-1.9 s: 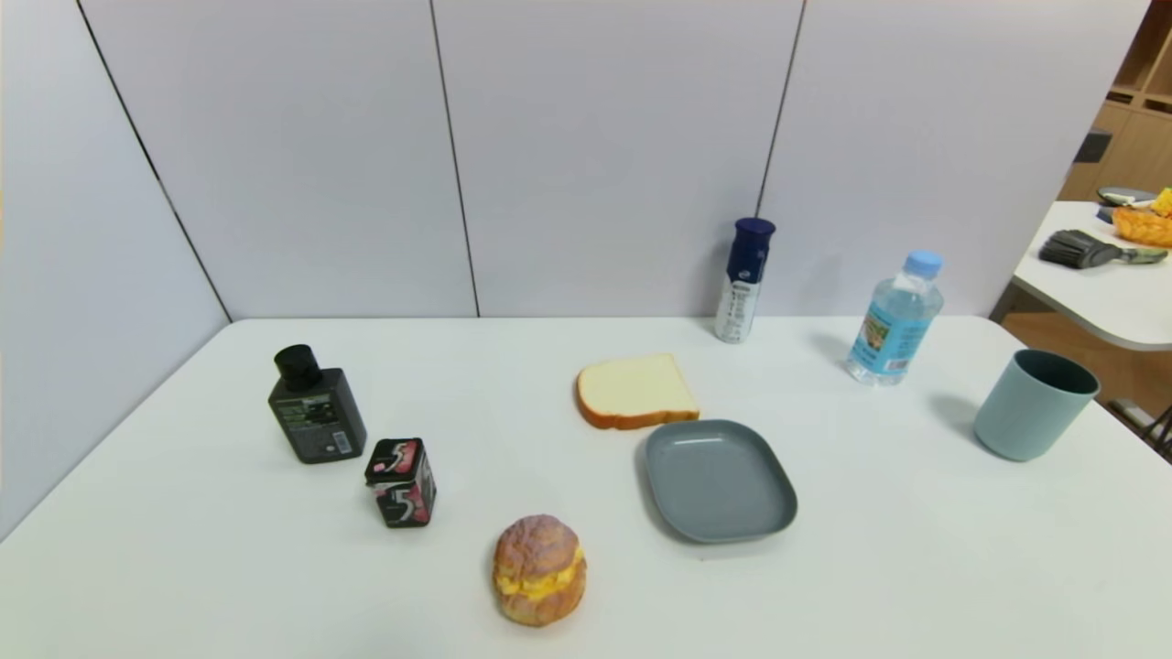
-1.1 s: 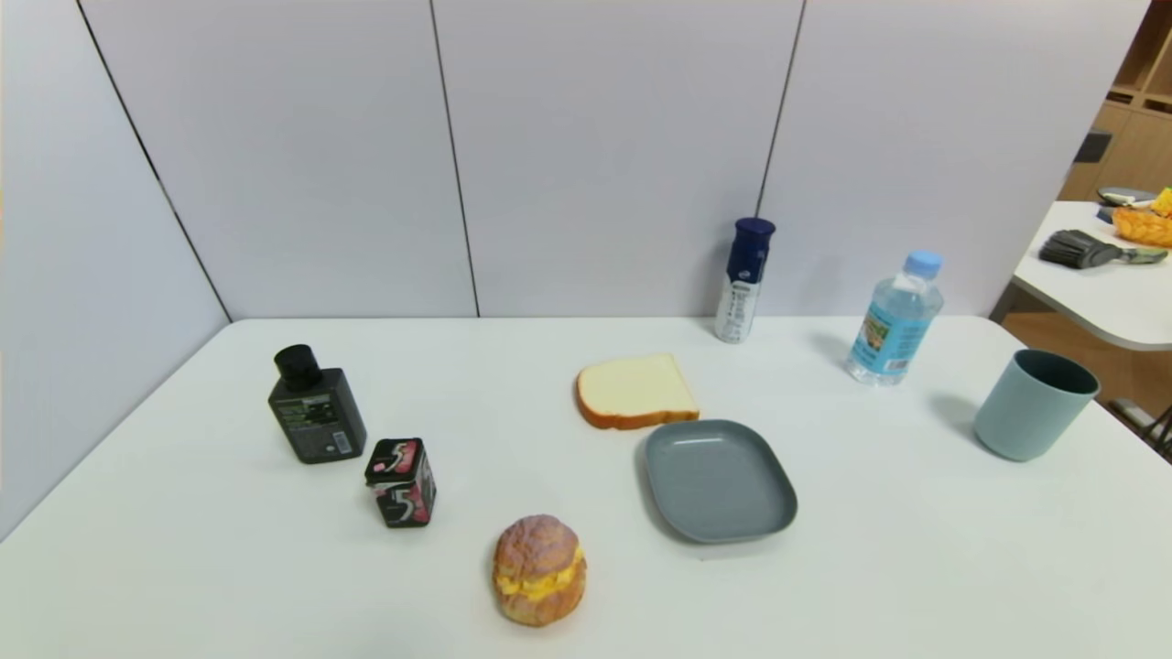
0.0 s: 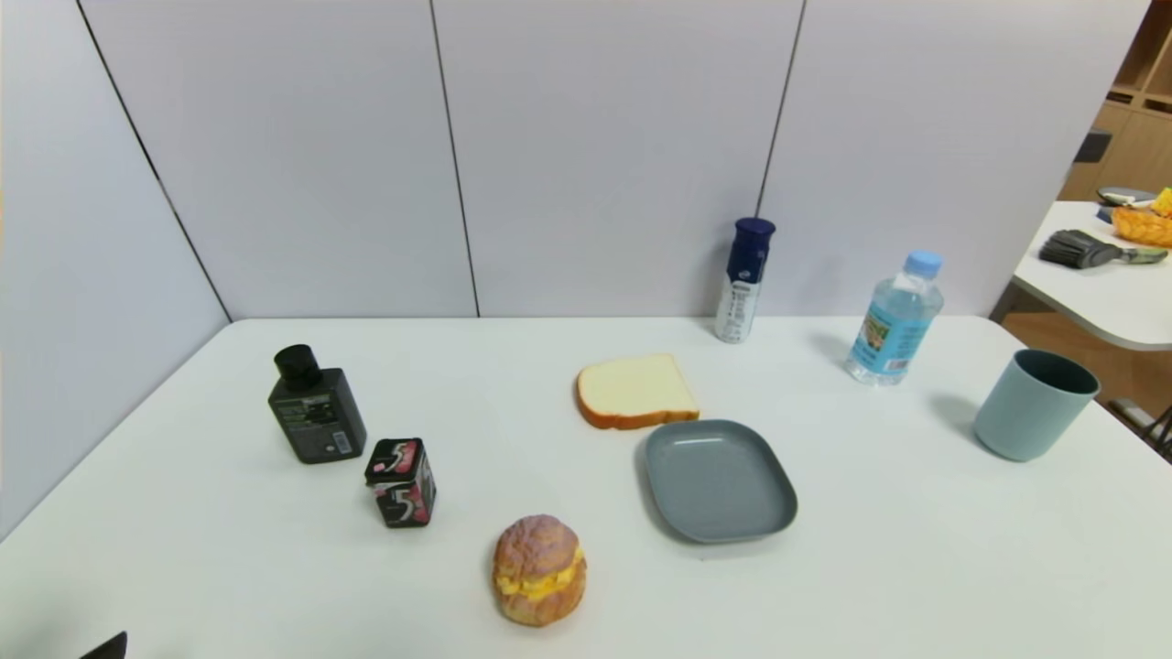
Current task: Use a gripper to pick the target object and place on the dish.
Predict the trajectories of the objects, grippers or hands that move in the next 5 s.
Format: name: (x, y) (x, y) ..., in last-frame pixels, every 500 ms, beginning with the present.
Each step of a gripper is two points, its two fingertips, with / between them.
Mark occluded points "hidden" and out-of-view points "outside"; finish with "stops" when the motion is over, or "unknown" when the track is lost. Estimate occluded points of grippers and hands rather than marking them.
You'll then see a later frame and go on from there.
black rectangular bottle: (317, 406) (317, 406) (317, 406) (317, 406) (317, 406) (317, 406) (317, 406) (317, 406) (313, 406) (313, 393) (340, 352)
robot's left gripper: outside/(86, 649) (88, 456)/(207, 487) (203, 418)/(301, 434) (237, 402)/(329, 414) (255, 391)/(343, 400) (260, 381)/(349, 382) (262, 382)/(352, 381) (262, 382)/(352, 381) (278, 384)/(336, 383) (277, 380)/(335, 379) (303, 324)/(360, 326)

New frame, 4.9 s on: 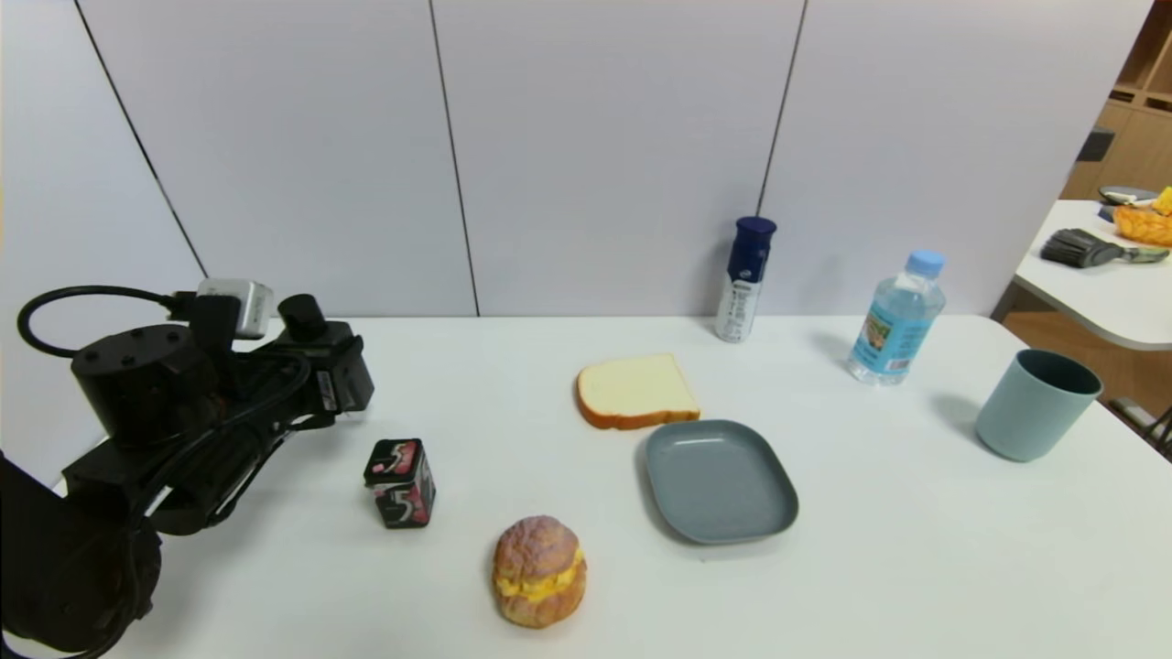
black rectangular bottle: (326, 357) (429, 320) (529, 334) (628, 374) (727, 414) (732, 429) (733, 434) stops
robot's left gripper: (294, 331)/(351, 332) (396, 282)/(449, 288) (521, 296)/(572, 310) (638, 330)/(695, 355) (707, 367)/(769, 400) (718, 378)/(779, 410) (717, 385)/(777, 415) (715, 385)/(774, 416) (714, 386)/(773, 417) (701, 381)/(782, 424) (641, 401)/(734, 461)

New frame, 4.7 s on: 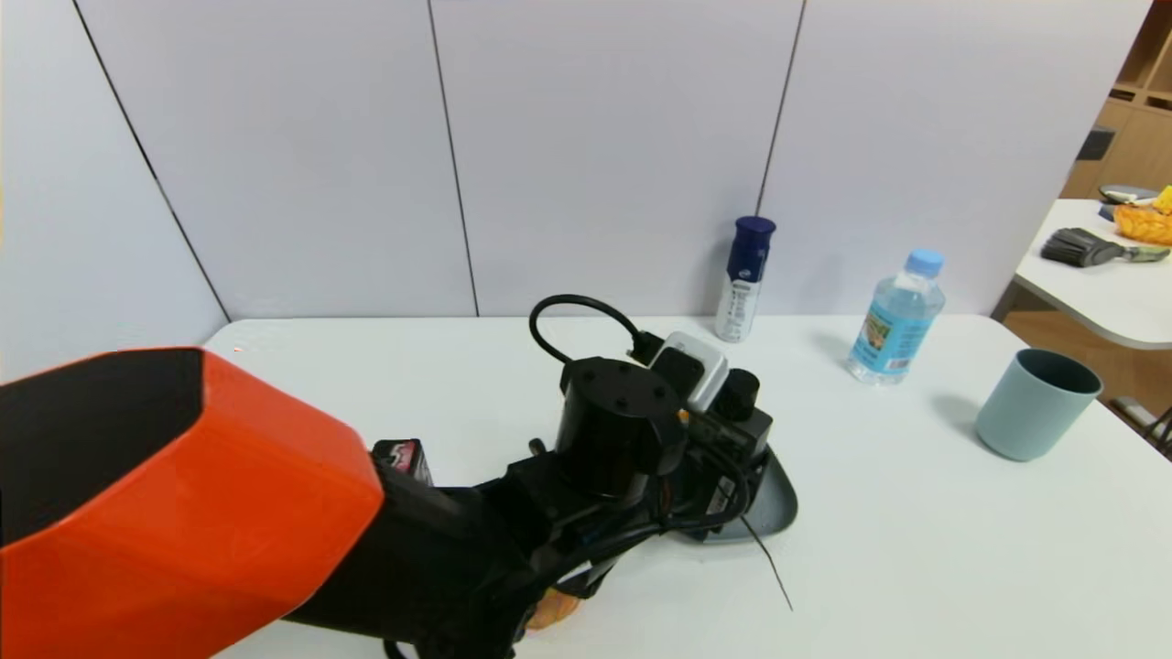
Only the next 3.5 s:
robot's left gripper: (681, 390)/(768, 439) (576, 396)/(669, 458) (404, 305)/(492, 328) (218, 264)/(329, 278) outside/(144, 310) outside outside outside

